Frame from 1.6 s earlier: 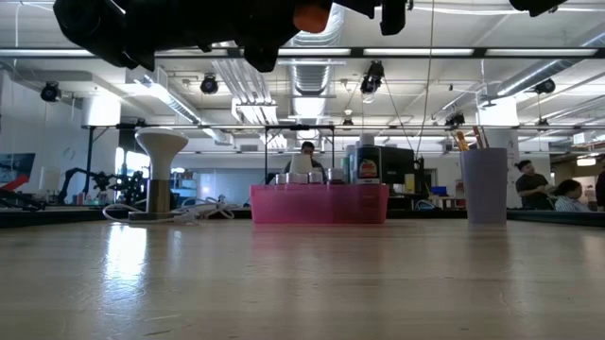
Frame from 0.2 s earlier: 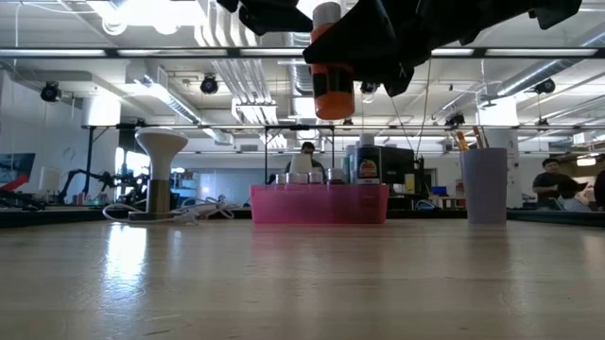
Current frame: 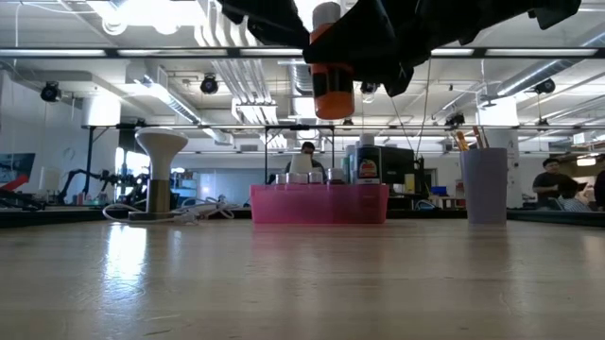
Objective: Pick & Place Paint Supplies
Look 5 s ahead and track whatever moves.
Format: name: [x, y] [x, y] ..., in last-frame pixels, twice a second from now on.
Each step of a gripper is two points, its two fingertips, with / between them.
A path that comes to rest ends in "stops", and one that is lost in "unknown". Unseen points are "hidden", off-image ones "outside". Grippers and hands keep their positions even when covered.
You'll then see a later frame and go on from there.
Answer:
orange paint bottle: [331, 64] [334, 72] [337, 80] [338, 85] [337, 86] [337, 87] [338, 88] [311, 114] [288, 142] [291, 150] [293, 158]
robot's left gripper: [313, 44]/[297, 21] [328, 44]/[305, 18] [337, 60]/[303, 41] [345, 50]/[315, 29] [343, 65]/[316, 47] [338, 65]/[318, 52] [333, 61]/[321, 52] [316, 77]/[304, 70] [286, 120]/[279, 121] [292, 120]/[292, 120] [291, 131]/[293, 130]
robot's right gripper: [307, 59]/[312, 73] [311, 70]/[316, 82] [313, 69]/[314, 84] [314, 79]/[316, 94] [313, 81]/[315, 95] [313, 81]/[315, 95] [315, 83]/[316, 97] [313, 79]/[316, 98] [337, 128]/[344, 145] [388, 166]/[402, 166] [412, 167]/[426, 166]

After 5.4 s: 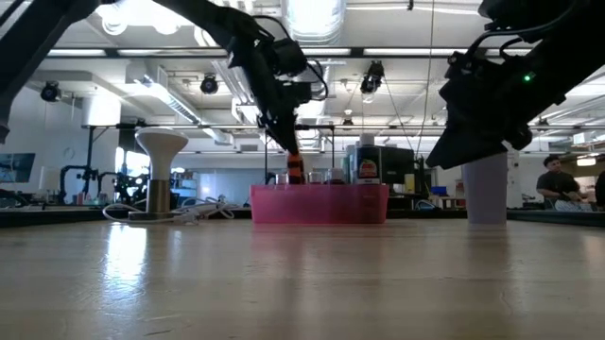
orange paint bottle: [295, 170] [296, 195] stops
robot's left gripper: [292, 152]/[294, 151] [293, 180]/[295, 179] [292, 181]/[295, 180] [292, 169]/[296, 170] [286, 92]/[291, 87] [290, 64]/[290, 60] [232, 61]/[232, 60] [211, 91]/[211, 90] [203, 114]/[203, 114] [155, 179]/[154, 179] [162, 132]/[161, 132]
robot's right gripper: [428, 166]/[440, 168] [429, 164]/[440, 166] [427, 166]/[439, 167] [426, 167]/[437, 167] [427, 167]/[436, 168] [403, 151]/[404, 152] [403, 145]/[403, 145] [438, 121]/[438, 121] [437, 119]/[437, 119] [440, 101]/[440, 101] [451, 63]/[451, 63]

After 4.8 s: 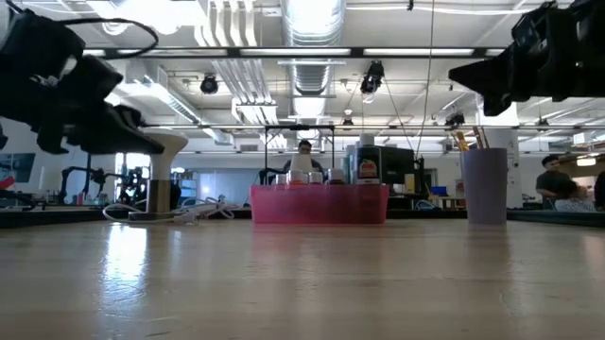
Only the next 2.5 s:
robot's left gripper: [160, 152]/[159, 153] [160, 110]/[159, 110] [122, 74]/[120, 73] stops
robot's right gripper: [446, 78]/[446, 78] [458, 66]/[458, 66] [465, 109]/[465, 109] [467, 94]/[467, 94] stops

